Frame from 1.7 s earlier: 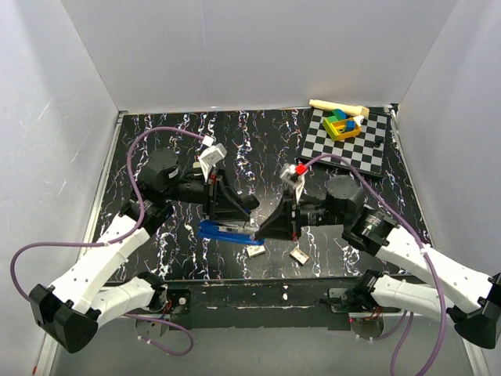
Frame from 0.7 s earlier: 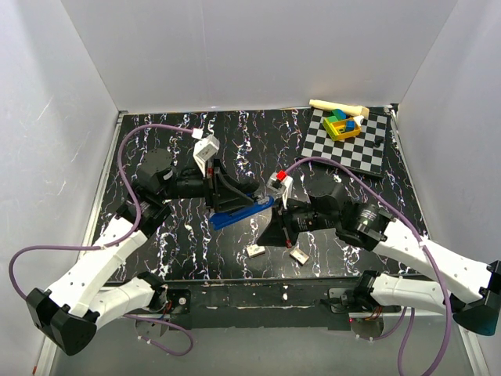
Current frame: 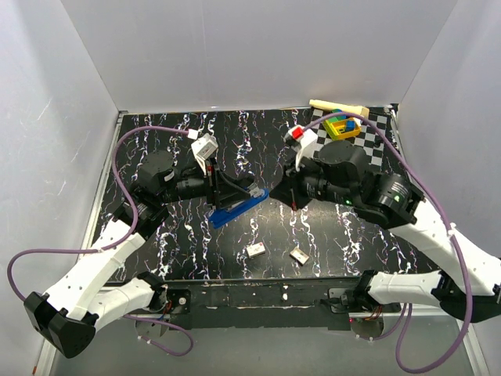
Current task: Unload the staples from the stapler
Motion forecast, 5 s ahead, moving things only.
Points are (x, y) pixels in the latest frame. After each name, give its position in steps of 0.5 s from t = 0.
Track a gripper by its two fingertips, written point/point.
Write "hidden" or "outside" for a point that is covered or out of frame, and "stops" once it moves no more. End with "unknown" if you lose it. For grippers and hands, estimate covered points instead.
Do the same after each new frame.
blue stapler: (237, 204) (237, 203) (237, 203) (237, 205) (235, 204) (234, 201) (233, 195) (232, 196) (229, 196) (228, 192) (225, 187)
robot's left gripper: (248, 188)/(250, 193) (245, 184)/(248, 189) (244, 186)/(248, 190) (242, 183)/(247, 186) (242, 180)/(247, 182) (241, 174)/(247, 175) (242, 168)/(248, 168) (238, 162)/(245, 162) (238, 149)/(245, 149) (238, 141)/(245, 142) (233, 138)/(240, 139)
robot's right gripper: (270, 193)/(270, 193) (256, 178)/(256, 178) (249, 173)/(249, 173) (246, 188)/(246, 188) (245, 195)/(245, 195) (240, 196)/(240, 196) (240, 193)/(240, 193) (236, 191)/(236, 191) (229, 199)/(229, 199) (228, 201)/(228, 201) (234, 198)/(234, 198)

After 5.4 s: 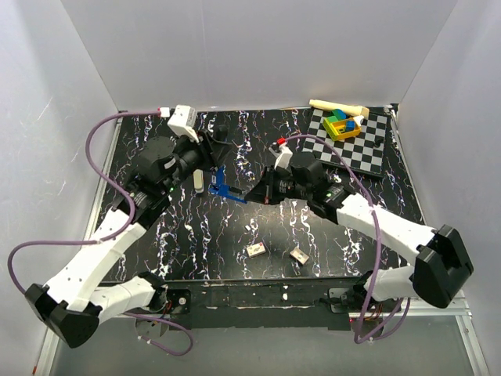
blue stapler: (224, 184) (213, 186) (210, 187) (206, 189) (204, 182) (205, 178) (215, 190) (228, 208) (232, 214) (236, 218) (246, 232)
robot's left gripper: (223, 141)/(230, 143) (210, 143)/(217, 145) (199, 145)/(206, 145) (193, 151)/(200, 151) (193, 155)/(200, 156) (202, 164)/(209, 165) (217, 171)/(222, 174) (235, 191)/(237, 197) (241, 201)/(241, 209) (244, 207)/(241, 216) (251, 227)/(247, 235)
robot's right gripper: (245, 196)/(245, 196) (259, 201)/(259, 201) (242, 225)/(242, 225) (224, 210)/(224, 210) (224, 200)/(224, 200) (228, 194)/(228, 194) (248, 199)/(248, 199) (256, 216)/(256, 216) (247, 222)/(247, 222) (238, 220)/(238, 220) (242, 233)/(242, 233)

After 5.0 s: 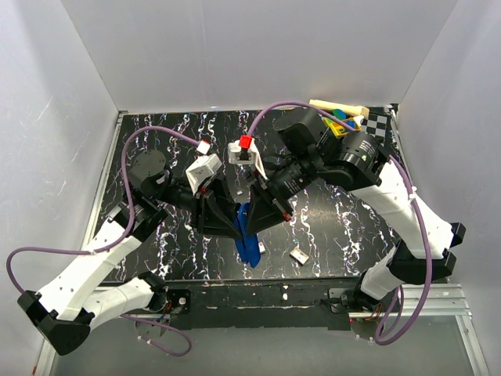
blue stapler: (247, 233) (250, 222) (252, 201) (229, 177) (197, 168) (180, 171) (179, 178) (179, 184) stops
robot's left gripper: (251, 227)/(247, 235) (254, 213)/(254, 220) (254, 193)/(257, 199) (227, 170)/(233, 171) (186, 163)/(193, 161) (175, 172)/(182, 170) (173, 173)/(179, 172) (172, 178)/(179, 176) (172, 180)/(181, 179) (164, 171)/(178, 168) (170, 169)/(195, 163)
robot's right gripper: (242, 233)/(242, 233) (253, 227)/(253, 227) (273, 209)/(273, 209) (281, 211)/(281, 211) (274, 222)/(274, 222) (269, 229)/(269, 229) (268, 230)/(268, 230) (267, 232)/(267, 232) (268, 234)/(268, 234) (265, 234)/(269, 232) (265, 232)/(274, 227)

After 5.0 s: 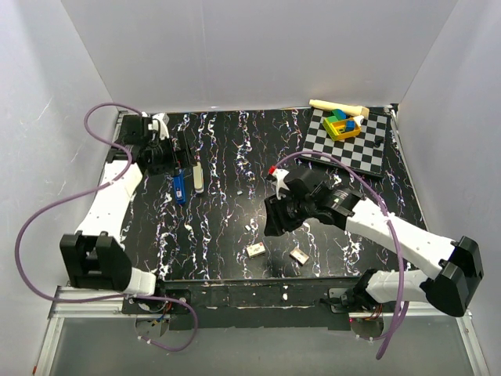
small open staple box tray: (299, 255) (299, 255) (299, 255) hidden hidden hidden hidden (291, 247) (281, 241) (275, 236) (275, 236)
robot's left gripper: (170, 169)/(195, 163) (174, 173)/(198, 170) (186, 183)/(209, 184) (190, 185)/(214, 187) (191, 185)/(215, 188) stops
robot's right gripper: (265, 232)/(274, 227) (262, 231)/(274, 224) (290, 253)/(303, 248) (303, 274)/(316, 272) (295, 269)/(309, 268) (291, 267)/(305, 264) (289, 259)/(303, 254) (288, 253)/(300, 248) (280, 246)/(291, 239) (272, 236)/(282, 228) (256, 220)/(265, 212)

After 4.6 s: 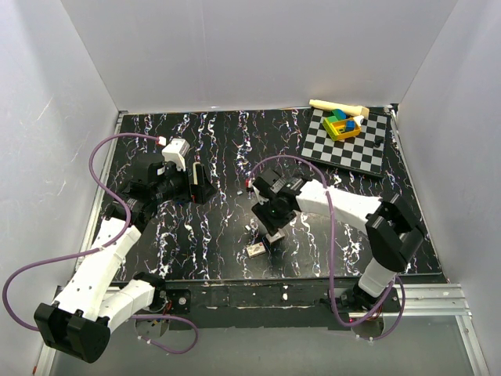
small silver staple strip: (247, 228) (247, 228) (247, 228) (247, 228) (247, 228) hidden (249, 225) (263, 225) (269, 232) (271, 235) (271, 237)
robot's right gripper: (271, 233)/(281, 225) (254, 221)/(264, 214) (247, 225)/(259, 218) (243, 230)/(255, 222) (242, 231)/(252, 224) (246, 229)/(250, 226) (248, 226)/(250, 225) (263, 222)/(265, 221) (273, 234)/(275, 233) stops

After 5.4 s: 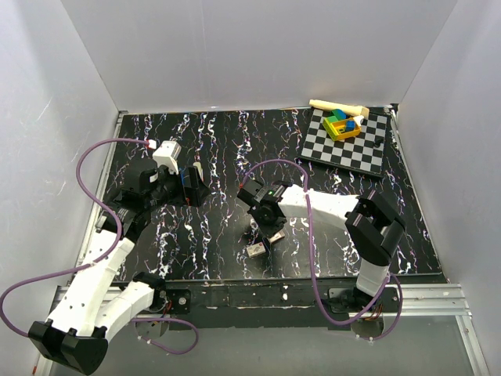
robot's right gripper: (270, 235)/(272, 234) (272, 236)/(274, 235) (272, 236)/(275, 235) (271, 239)/(277, 235) (261, 220)/(268, 215) (244, 206)/(254, 201) (238, 198)/(248, 196) (235, 191)/(247, 194) (233, 196)/(245, 200) (236, 191)/(247, 196) (234, 188)/(245, 194)

